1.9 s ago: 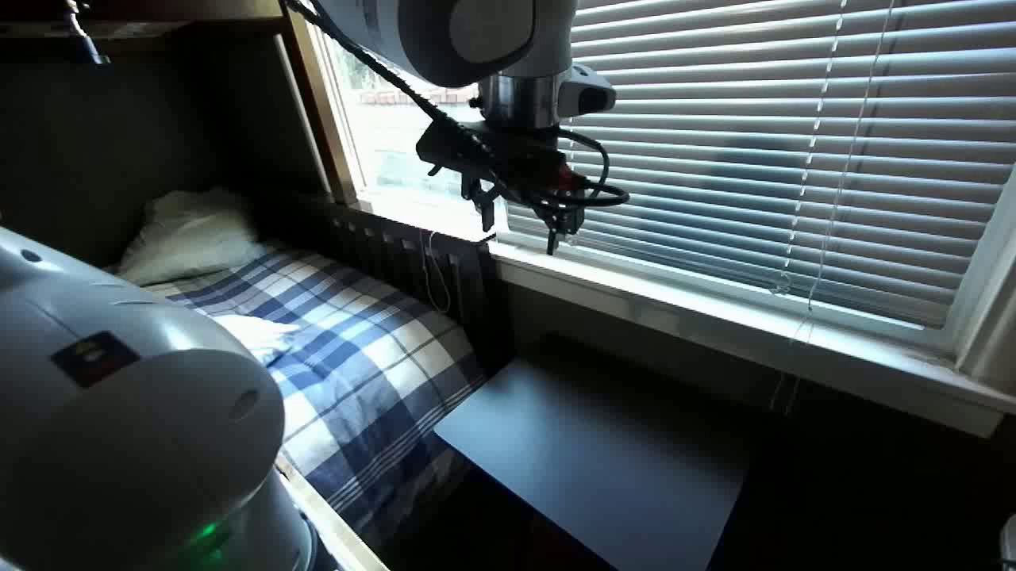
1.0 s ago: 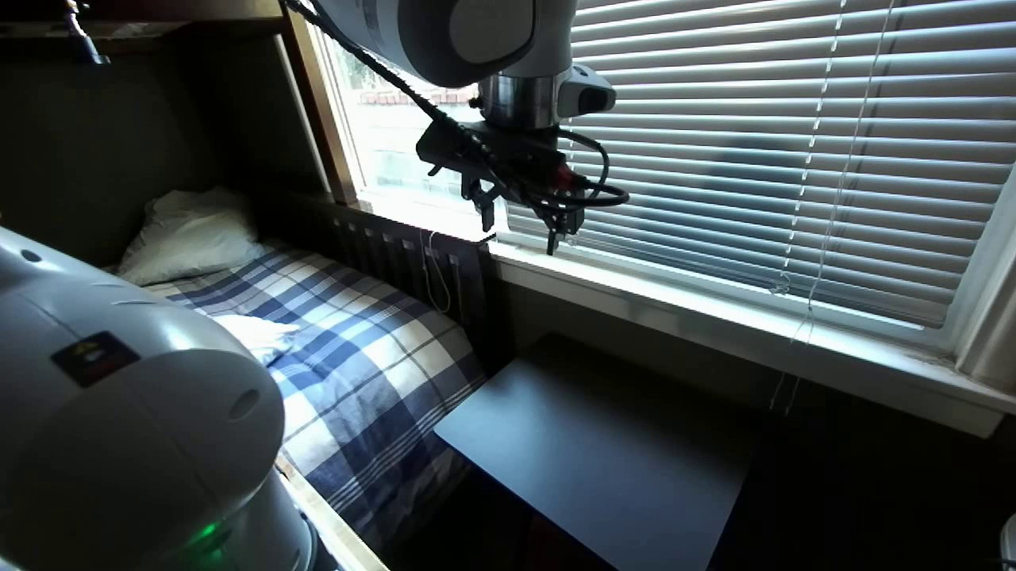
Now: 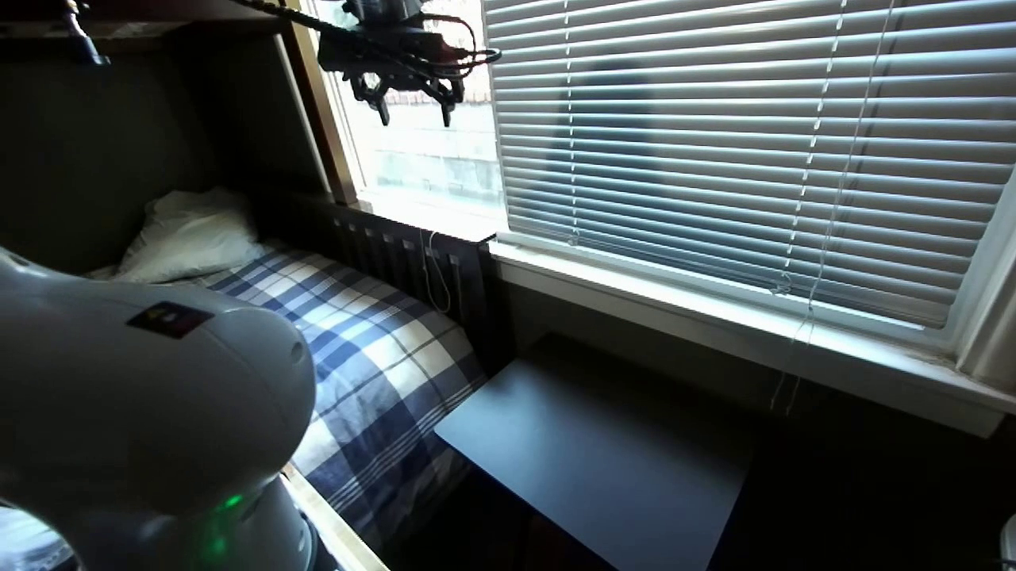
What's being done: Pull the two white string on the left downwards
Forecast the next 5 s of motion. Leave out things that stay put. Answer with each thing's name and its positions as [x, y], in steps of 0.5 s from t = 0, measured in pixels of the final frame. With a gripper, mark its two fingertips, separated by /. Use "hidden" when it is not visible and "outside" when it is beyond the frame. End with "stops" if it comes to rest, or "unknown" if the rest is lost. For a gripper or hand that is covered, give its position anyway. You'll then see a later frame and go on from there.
gripper: [446, 123]/[390, 123] [433, 102]/[379, 103] [432, 92]/[379, 94] [420, 87]/[373, 91] [422, 94]/[378, 95] [427, 97]/[387, 97] [421, 104]/[404, 104] [421, 103]/[397, 103] [430, 108]/[403, 107] [439, 107]/[400, 106] [433, 100]/[404, 99]

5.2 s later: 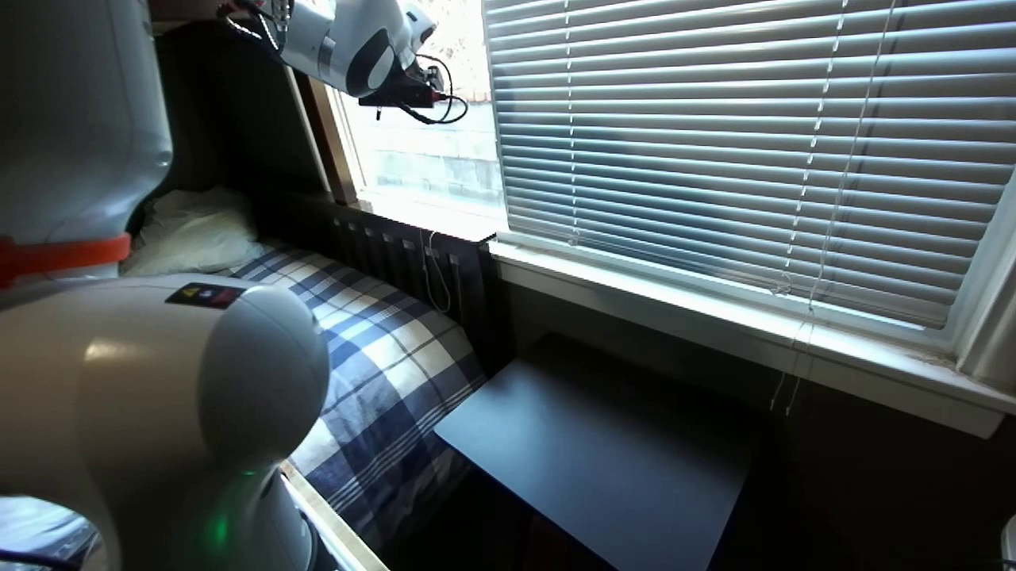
white pull cords: [400, 174] [400, 174] [398, 174] [393, 174] [384, 173] [372, 170] [369, 168] [372, 168] [381, 171] stops
gripper: [432, 97]/[395, 96] [428, 103]/[410, 103] [402, 106]/[401, 106] [387, 96]/[386, 96] [366, 77]/[365, 77] [348, 97]/[347, 97] [330, 113]/[329, 113] [346, 83]/[346, 83] [365, 50]/[364, 50] [362, 89]/[361, 89] [384, 99]/[364, 99]

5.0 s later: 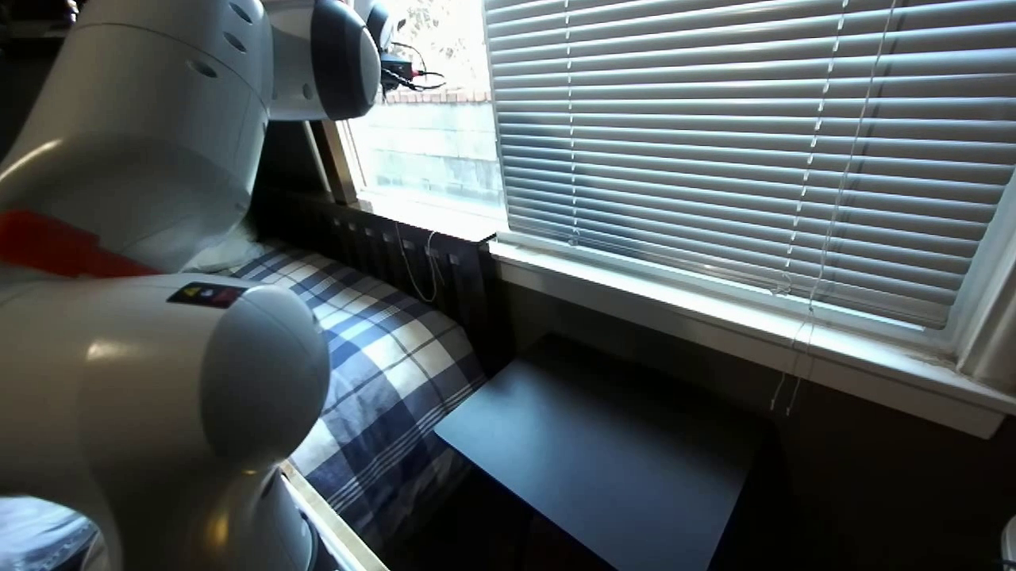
white pull cords: [381, 171] [391, 174] [392, 174] [387, 174] [387, 173] [380, 170] [370, 167] [367, 166] [365, 164] [368, 159] [369, 152]
gripper: [384, 99]/[364, 99] [402, 102]/[363, 101] [395, 117]/[368, 118] [379, 126]/[376, 126] [377, 108]/[376, 108] [362, 90]/[362, 90] [340, 112]/[339, 112] [336, 109]/[336, 109] [332, 109]/[332, 109] [357, 59]/[356, 60] [357, 33]/[356, 33]

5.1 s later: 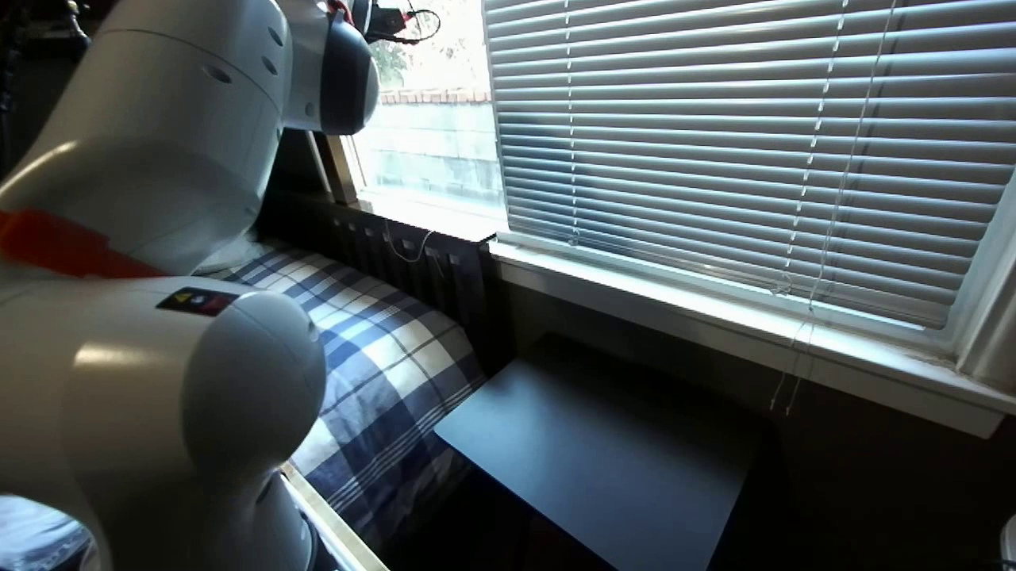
white pull cords: [368, 151] [371, 148] [373, 142] [380, 137] [387, 133] [396, 130] [408, 127] stops
white slatted window blind: hidden hidden [378, 14] [389, 25] [392, 33] [389, 43] [395, 49] stops
gripper: [356, 31]/[356, 31] [348, 22]/[347, 23] [344, 13]/[343, 13] outside outside outside outside outside outside outside [361, 79]/[307, 73]

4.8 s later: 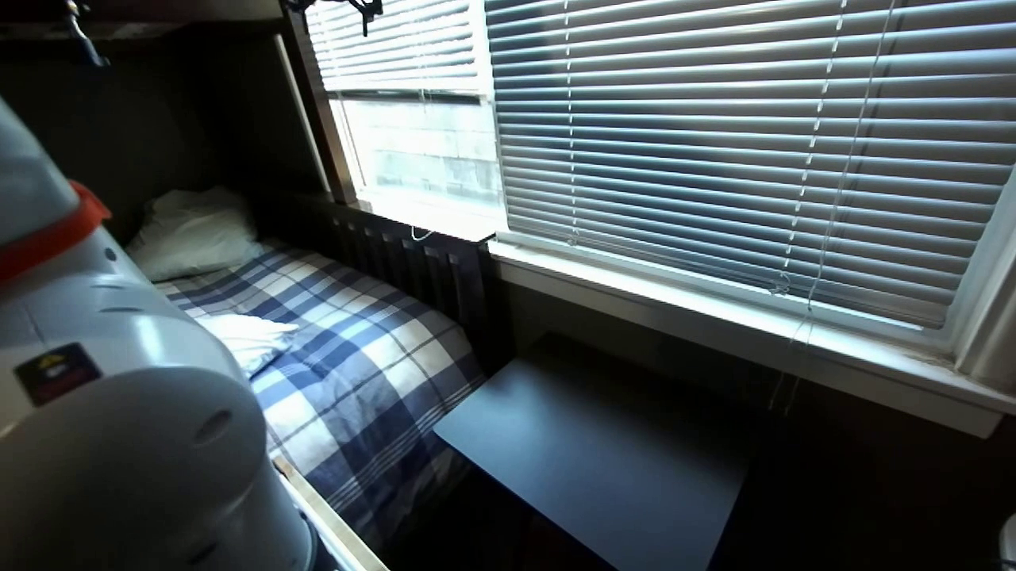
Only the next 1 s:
gripper: [365, 32]/[312, 31] [362, 131]/[309, 121] [363, 135]/[310, 126]

